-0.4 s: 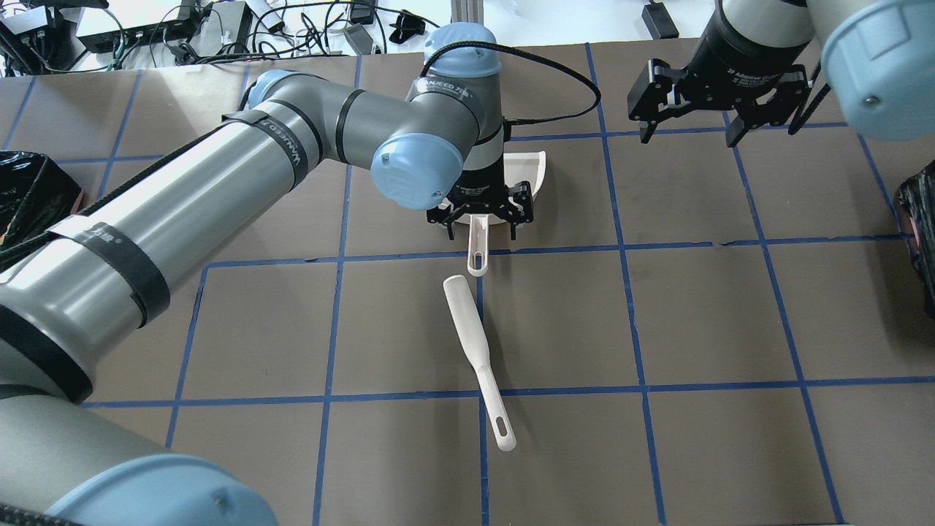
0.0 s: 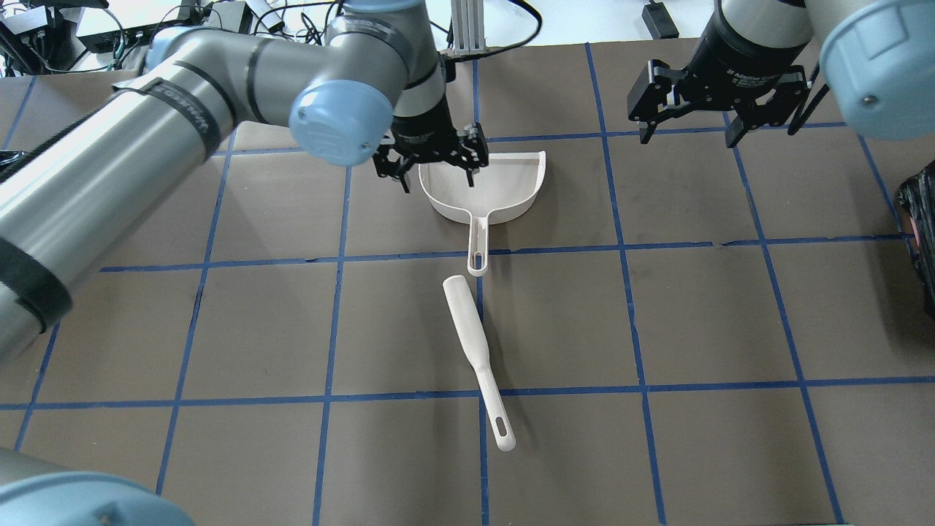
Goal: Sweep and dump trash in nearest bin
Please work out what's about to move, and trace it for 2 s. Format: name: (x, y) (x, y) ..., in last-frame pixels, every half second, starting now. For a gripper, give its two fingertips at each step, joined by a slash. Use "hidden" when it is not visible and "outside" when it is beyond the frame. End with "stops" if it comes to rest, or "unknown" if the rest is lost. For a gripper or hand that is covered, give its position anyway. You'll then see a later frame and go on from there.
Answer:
robot's left gripper: (418, 192)/(476, 187) (302, 123)/(367, 114) (181, 131)/(251, 122) (167, 158)/(239, 152) (180, 162)/(254, 157)

